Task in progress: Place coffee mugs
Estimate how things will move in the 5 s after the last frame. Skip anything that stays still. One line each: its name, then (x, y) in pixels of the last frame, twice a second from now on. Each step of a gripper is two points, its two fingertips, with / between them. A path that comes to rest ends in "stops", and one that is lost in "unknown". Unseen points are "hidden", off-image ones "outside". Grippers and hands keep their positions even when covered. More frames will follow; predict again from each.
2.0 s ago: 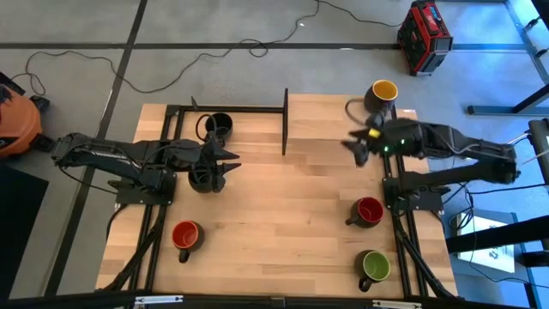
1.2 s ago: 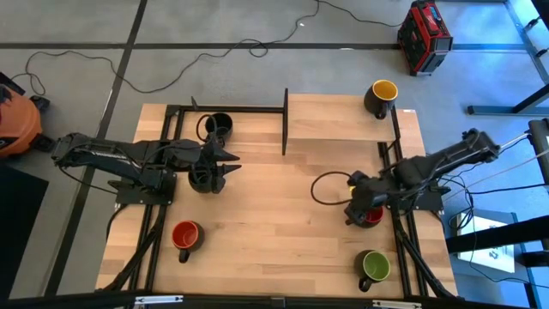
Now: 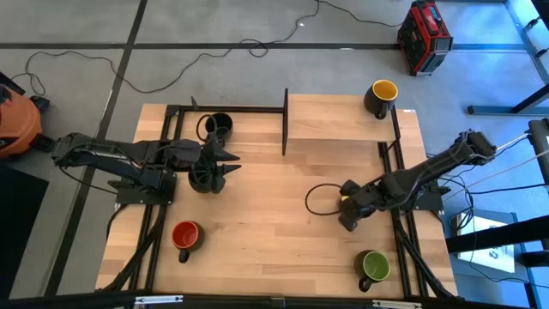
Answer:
black mug with dark red interior: (361, 204) (347, 200) (342, 197) (342, 197) (342, 197) (342, 197) (342, 197) (342, 197) (342, 194) (335, 177) (336, 135)
robot's left gripper: (240, 160)/(241, 166) (240, 160)/(241, 166) (240, 160)/(241, 166) (240, 160)/(241, 166) (240, 160)/(241, 166) (240, 162)/(241, 168) (240, 162)/(241, 168) (240, 161)/(241, 168) (239, 160)/(241, 166) (239, 160)/(240, 166) (238, 147)/(240, 153)
robot's right gripper: (347, 213)/(347, 212) (341, 210)/(341, 210) (339, 209)/(339, 208) (343, 205)/(345, 197) (343, 212)/(350, 209) (338, 216)/(351, 213) (338, 216)/(347, 214) (335, 216)/(342, 214) (337, 214)/(340, 213) (335, 201)/(338, 200) (334, 152)/(337, 152)

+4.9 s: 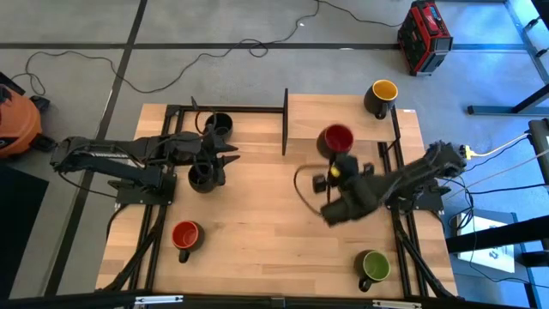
black mug with dark red interior: (335, 142) (341, 106) (343, 95) (342, 94) (341, 91) (341, 90) (341, 92) (341, 94) hidden hidden hidden
robot's left gripper: (238, 150)/(240, 156) (236, 140)/(238, 146) stops
robot's right gripper: (331, 162)/(333, 162) (339, 128)/(342, 127) (340, 116)/(343, 115) (338, 115)/(341, 114) (337, 108)/(340, 108) (336, 110)/(338, 110) (337, 111)/(340, 111) (337, 113)/(340, 112) (336, 115)/(341, 114) (337, 111)/(345, 110) (331, 108)/(340, 106)

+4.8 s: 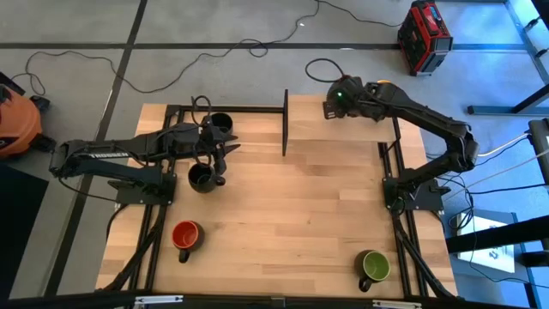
black mug with green interior: (371, 268) (371, 268) (371, 268) (371, 268) hidden hidden hidden hidden (298, 189) stops
robot's left gripper: (238, 139)/(240, 145) (239, 140)/(240, 146) (240, 148)/(241, 155) (240, 163)/(240, 169) (241, 170)/(241, 177) stops
robot's right gripper: (339, 107)/(348, 105) (318, 144)/(326, 140) (324, 207)/(331, 202) (346, 256)/(353, 250) (357, 271)/(366, 266) (359, 272)/(368, 268) (357, 266)/(358, 266) (318, 236)/(318, 236) (293, 203)/(293, 203) (290, 201)/(291, 200) (288, 203)/(290, 201)

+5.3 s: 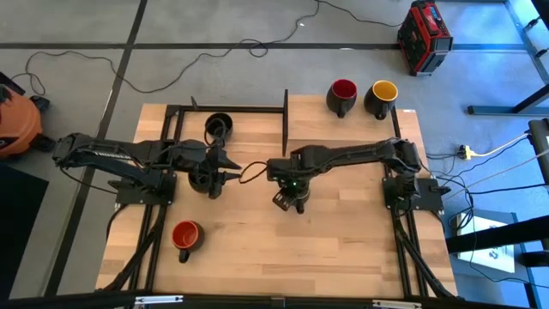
black mug with green interior: (296, 192) (296, 192) (296, 192) (296, 192) (296, 192) (296, 192) (296, 190) (299, 171) (305, 133) (305, 104) (305, 97)
robot's left gripper: (241, 169)/(241, 176) (241, 170)/(241, 176) (240, 170)/(240, 177) (239, 170)/(239, 177) (239, 171)/(239, 177) (239, 171)/(239, 178) (238, 171)/(238, 178) (228, 161)/(228, 169) (228, 147)/(228, 154) (228, 141)/(228, 148) (229, 139)/(229, 146)
robot's right gripper: (288, 199)/(293, 193) (296, 215)/(304, 209) (300, 225)/(309, 220) (295, 219)/(306, 212) (294, 210)/(303, 206) (298, 207)/(300, 206) (299, 205)/(301, 204) (303, 189)/(305, 188) (308, 149)/(311, 148) (303, 119)/(306, 119) (305, 111)/(308, 111)

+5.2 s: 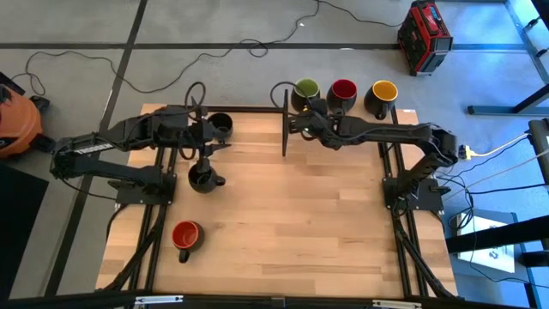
robot's left gripper: (230, 138)/(231, 145) (230, 138)/(231, 145) (230, 137)/(231, 145) (231, 137)/(231, 145) (230, 137)/(231, 145) (229, 138)/(229, 147) (209, 159)/(211, 168) (201, 173)/(206, 181) (203, 181)/(207, 189) (203, 184)/(207, 192) (207, 191)/(208, 193)
robot's right gripper: (306, 110)/(308, 110) (302, 111)/(305, 110) (299, 111)/(306, 110) (297, 109)/(307, 107) (297, 109)/(308, 106) (278, 143)/(287, 135) (272, 180)/(279, 171) (276, 200)/(282, 191) stops

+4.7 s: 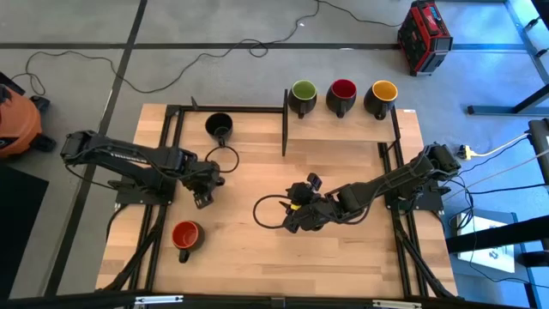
all-black mug: (204, 178) (213, 180) (237, 188) (254, 189) (256, 189) (261, 184) (290, 157) (306, 139) (304, 133) (303, 128) (302, 128)
robot's left gripper: (204, 188)/(207, 195) (215, 194)/(215, 194) (235, 202)/(235, 203) (250, 203)/(250, 204) (251, 203)/(251, 204) (243, 185)/(242, 194) (219, 158)/(220, 167) stops
robot's right gripper: (280, 202)/(286, 192) (277, 205)/(283, 195) (266, 205)/(271, 195) (265, 199)/(270, 189) (265, 198)/(266, 196) (271, 195)/(272, 192) (298, 176)/(299, 173) (312, 151)/(314, 150) (304, 144)/(307, 144) stops

